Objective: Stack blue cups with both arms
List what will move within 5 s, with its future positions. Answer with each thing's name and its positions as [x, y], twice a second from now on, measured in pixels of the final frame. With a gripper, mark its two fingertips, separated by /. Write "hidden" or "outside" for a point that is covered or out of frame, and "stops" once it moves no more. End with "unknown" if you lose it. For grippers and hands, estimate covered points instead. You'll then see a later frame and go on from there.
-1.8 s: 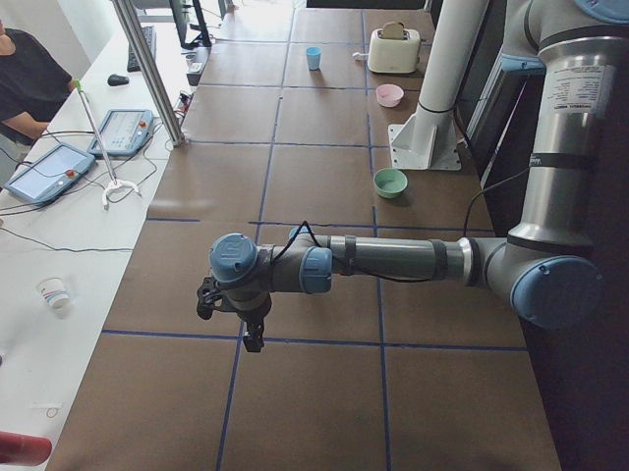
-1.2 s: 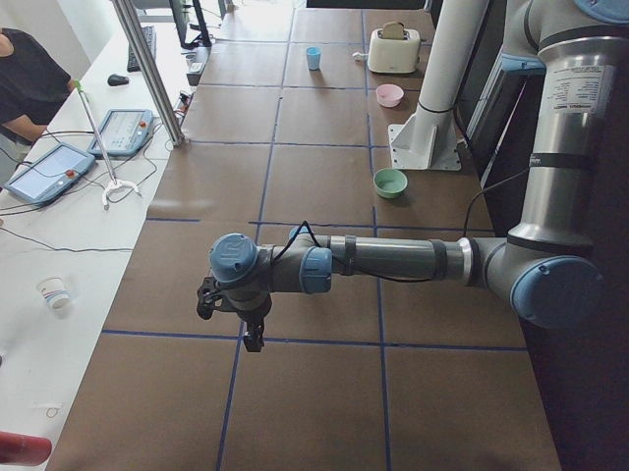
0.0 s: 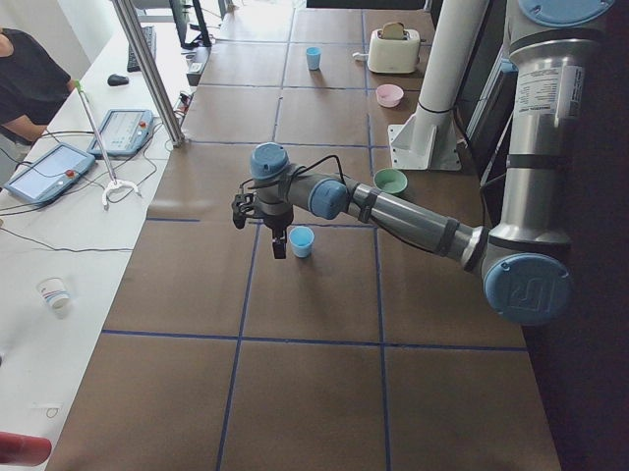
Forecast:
light blue cup: [302, 241] [302, 241] [302, 241] [302, 240] [304, 234] [306, 215] [309, 167] [313, 136] [316, 134] stops
robot's left gripper: [283, 258]/[284, 231] [295, 257]/[294, 232] [301, 258]/[299, 233] [304, 264]/[302, 241] [306, 256]/[305, 249] [303, 222]/[303, 221] [300, 160]/[299, 159] [317, 138]/[317, 137] [319, 137]/[319, 136] [320, 139]/[319, 137] [316, 145]/[312, 129]
robot's right gripper: [310, 1]/outside [310, 1]/outside [309, 1]/outside [309, 1]/outside [309, 1]/outside [309, 1]/outside [308, 0]/outside [301, 5]/outside [298, 20]/[299, 13] stops

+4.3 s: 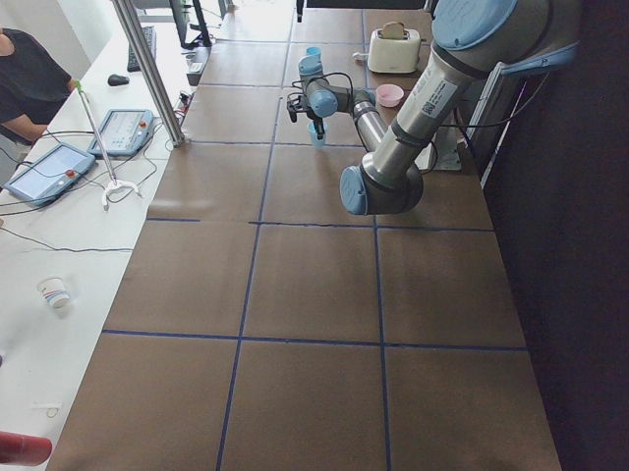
light blue cup: [313, 58] [313, 58] [313, 58] [313, 58] [313, 58] [313, 58] [310, 59] [304, 61] [297, 67] [306, 83] [316, 99]
robot's left gripper: [320, 138]/[320, 138] [319, 141]/[316, 131] [310, 150]/[307, 132] [293, 173]/[291, 153] [266, 191]/[267, 168] [253, 199]/[254, 173] [249, 240]/[255, 214] [242, 288]/[253, 260] [251, 317]/[264, 289] [254, 325]/[267, 295] [256, 333]/[268, 302]
robot's right gripper: [298, 22]/[299, 15] [298, 23]/[299, 16] [299, 24]/[300, 17] [303, 31]/[304, 23] [306, 47]/[308, 39] [310, 55]/[312, 48] [312, 57]/[313, 53] [308, 55]/[308, 55] [298, 63]/[298, 63] [304, 82]/[304, 82] [315, 98]/[316, 97]

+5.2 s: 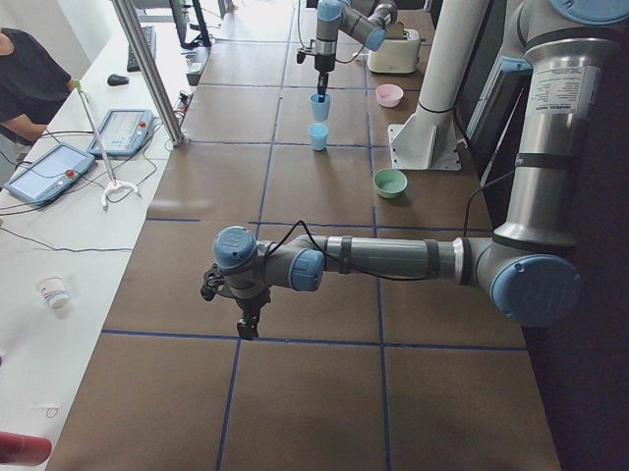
light blue cup: [320, 107] [320, 112] [320, 117] [320, 124] [319, 132] stops
robot's left gripper: [256, 335]/[268, 304] [258, 338]/[269, 306] [259, 338]/[270, 306] [259, 338]/[270, 306] [259, 338]/[270, 306] [257, 341]/[267, 308] [256, 339]/[266, 305] [255, 338]/[265, 304] [255, 338]/[265, 304] [258, 343]/[267, 309] [259, 349]/[268, 313]
robot's right gripper: [320, 104]/[320, 104] [322, 112]/[322, 112] [320, 114]/[320, 113] [319, 115]/[320, 113] [318, 115]/[320, 105] [305, 92]/[306, 81] [298, 60]/[297, 49] [304, 26]/[302, 16] [308, 11]/[308, 4] [312, 8]/[313, 1] [314, 10]/[314, 3]

